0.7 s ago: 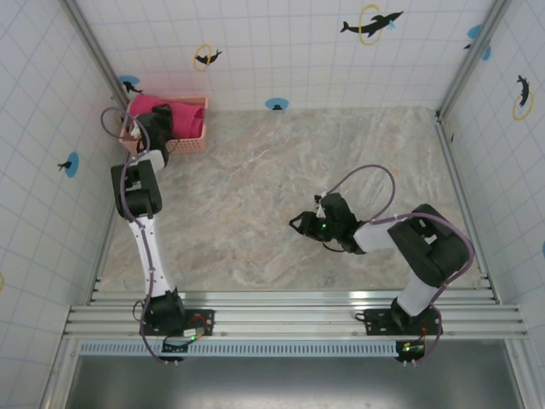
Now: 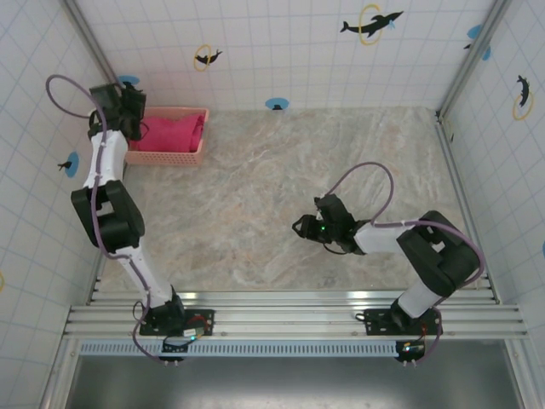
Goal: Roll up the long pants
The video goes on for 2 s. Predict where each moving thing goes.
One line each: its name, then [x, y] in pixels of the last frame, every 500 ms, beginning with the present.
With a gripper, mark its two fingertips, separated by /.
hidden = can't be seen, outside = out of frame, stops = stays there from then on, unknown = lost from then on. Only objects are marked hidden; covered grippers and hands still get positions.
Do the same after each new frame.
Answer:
robot's left gripper: [139, 123]/[142, 95] [171, 182]/[194, 172] [193, 182]/[219, 191] stops
robot's right gripper: [294, 226]/[305, 230] [352, 177]/[382, 183] [358, 185]/[388, 181] [368, 191]/[398, 188] [366, 190]/[395, 186]

